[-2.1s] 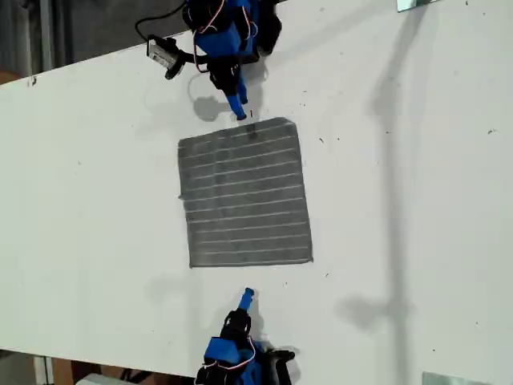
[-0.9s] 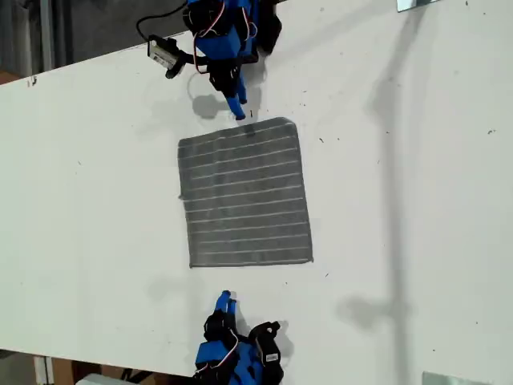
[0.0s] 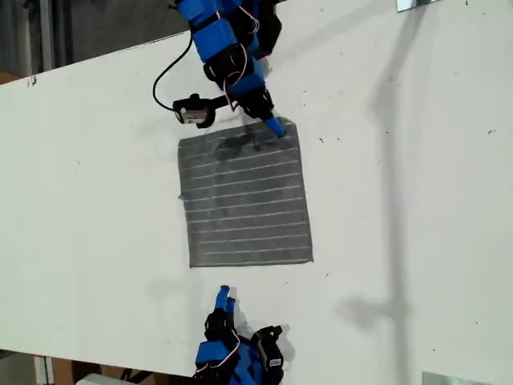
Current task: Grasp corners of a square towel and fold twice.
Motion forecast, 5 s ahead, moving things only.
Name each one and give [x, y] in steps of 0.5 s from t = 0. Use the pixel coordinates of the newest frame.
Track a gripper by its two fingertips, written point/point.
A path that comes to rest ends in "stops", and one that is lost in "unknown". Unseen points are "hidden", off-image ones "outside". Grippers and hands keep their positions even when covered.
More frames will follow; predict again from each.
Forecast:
gray striped towel: [244, 196] [244, 196] [244, 196] [244, 196] [244, 196] [244, 196] [245, 195] [247, 197] [242, 200] [224, 199] [216, 199]
robot's left gripper: [231, 295]/[228, 287] [231, 295]/[229, 287] [234, 294]/[231, 287] [259, 290]/[259, 282] [301, 269]/[304, 259] [306, 251]/[309, 240] [309, 238]/[309, 237] [313, 233]/[314, 233] [270, 250]/[271, 250] [224, 260]/[224, 260] [193, 259]/[193, 259]
robot's right gripper: [270, 115]/[264, 93] [282, 127]/[275, 106] [281, 137]/[281, 136] [281, 137]/[281, 137] [281, 137]/[281, 137] [281, 137]/[281, 137] [283, 137]/[283, 137] [283, 143]/[283, 143] [239, 153]/[238, 152] [195, 147]/[195, 147] [181, 147]/[181, 147]

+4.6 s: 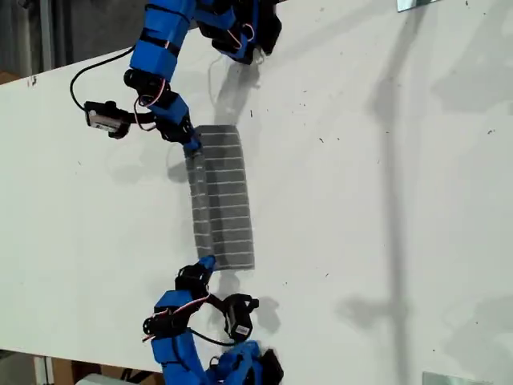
gray striped towel: [220, 198] [215, 199] [212, 200] [219, 199] [220, 199] [221, 198] [222, 196] [221, 190] [216, 165] [216, 150] [215, 154]
robot's left gripper: [215, 261]/[215, 260] [191, 258]/[191, 258] [199, 259]/[199, 259] [224, 259]/[225, 259] [231, 258]/[231, 257] [234, 262]/[237, 250] [232, 268]/[236, 253] [227, 286]/[228, 272] [229, 299]/[228, 286] [230, 300]/[226, 290] [217, 303]/[213, 292]
robot's right gripper: [192, 146]/[192, 146] [180, 149]/[180, 149] [189, 148]/[189, 148] [211, 140]/[211, 140] [224, 142]/[224, 142] [233, 137]/[228, 121] [220, 130]/[213, 97] [218, 119]/[214, 91] [217, 106]/[217, 105] [208, 99]/[208, 98] [194, 118]/[194, 118]

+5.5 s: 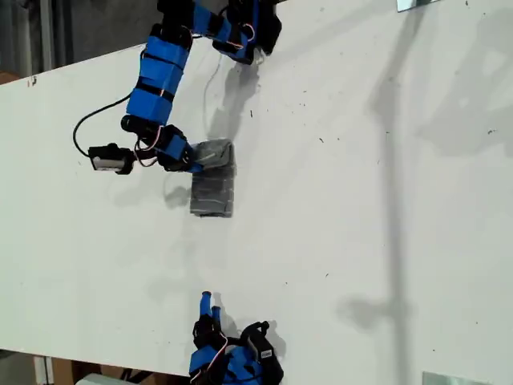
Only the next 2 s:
gray striped towel: [213, 177] [215, 181] [216, 185] stops
robot's left gripper: [215, 305]/[210, 295] [215, 305]/[210, 295] [215, 305]/[210, 295] [217, 303]/[212, 294] [251, 295]/[248, 287]
robot's right gripper: [194, 169]/[193, 168] [192, 185]/[192, 184] [184, 195]/[182, 181] [221, 148]/[221, 132] [250, 110]/[252, 96]

